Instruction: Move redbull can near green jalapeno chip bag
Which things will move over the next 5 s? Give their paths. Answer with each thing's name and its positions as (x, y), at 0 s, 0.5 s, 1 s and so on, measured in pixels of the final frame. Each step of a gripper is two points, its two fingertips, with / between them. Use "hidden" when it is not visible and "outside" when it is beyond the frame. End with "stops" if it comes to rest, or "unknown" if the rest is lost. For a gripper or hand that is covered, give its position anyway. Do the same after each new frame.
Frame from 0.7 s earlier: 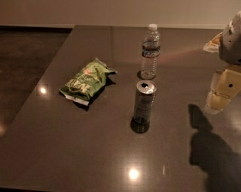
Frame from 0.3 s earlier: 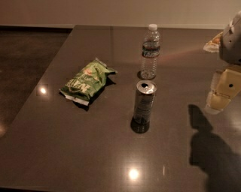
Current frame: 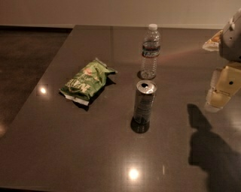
slim redbull can: (144, 102) (144, 102) (144, 102) (144, 102) (144, 102) (144, 102) (141, 101) (133, 97) (120, 90) (110, 87) (105, 87)
robot gripper: (204, 47)/(209, 109) (190, 53)/(195, 113) (173, 60)/(178, 118) (157, 66)/(162, 122) (146, 71)/(150, 123) (138, 79)/(139, 117) (132, 84)/(133, 107) (125, 82)/(125, 100) (112, 75)/(112, 91) (102, 71)/(102, 89) (98, 71)/(98, 89)

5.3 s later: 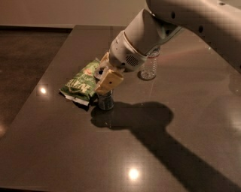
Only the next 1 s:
robot gripper: (96, 73)/(96, 91) (94, 72)/(95, 95) (94, 66)/(96, 104)

